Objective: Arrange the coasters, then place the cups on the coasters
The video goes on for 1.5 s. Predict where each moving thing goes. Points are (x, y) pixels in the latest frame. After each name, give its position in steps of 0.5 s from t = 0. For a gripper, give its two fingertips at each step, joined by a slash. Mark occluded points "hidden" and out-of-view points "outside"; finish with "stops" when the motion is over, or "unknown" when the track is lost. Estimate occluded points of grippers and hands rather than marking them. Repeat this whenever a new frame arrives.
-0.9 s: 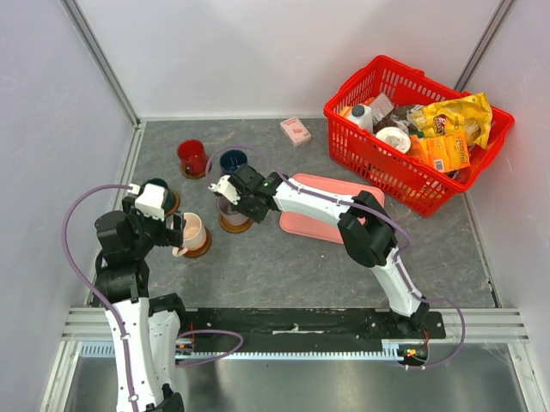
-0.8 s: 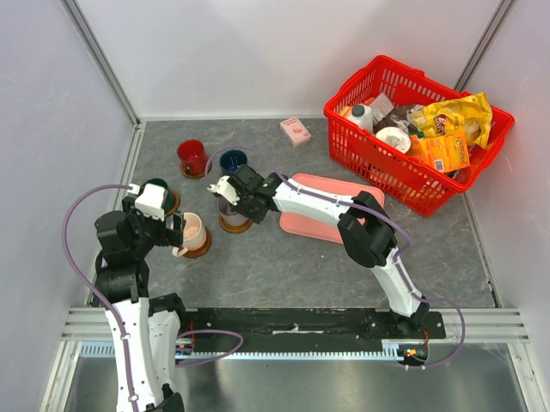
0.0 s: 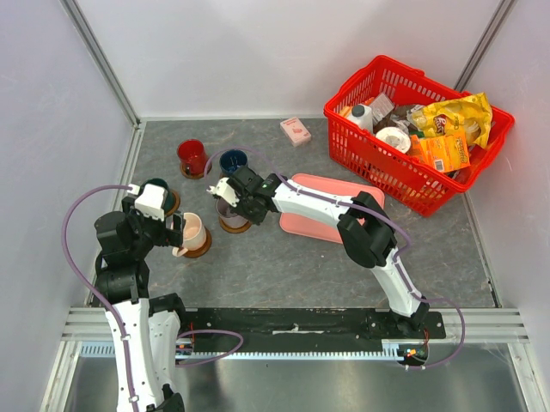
robot's right gripper: (253, 221)/(255, 218) (250, 226)/(256, 213) (258, 206)/(270, 178) (363, 156)/(400, 141)

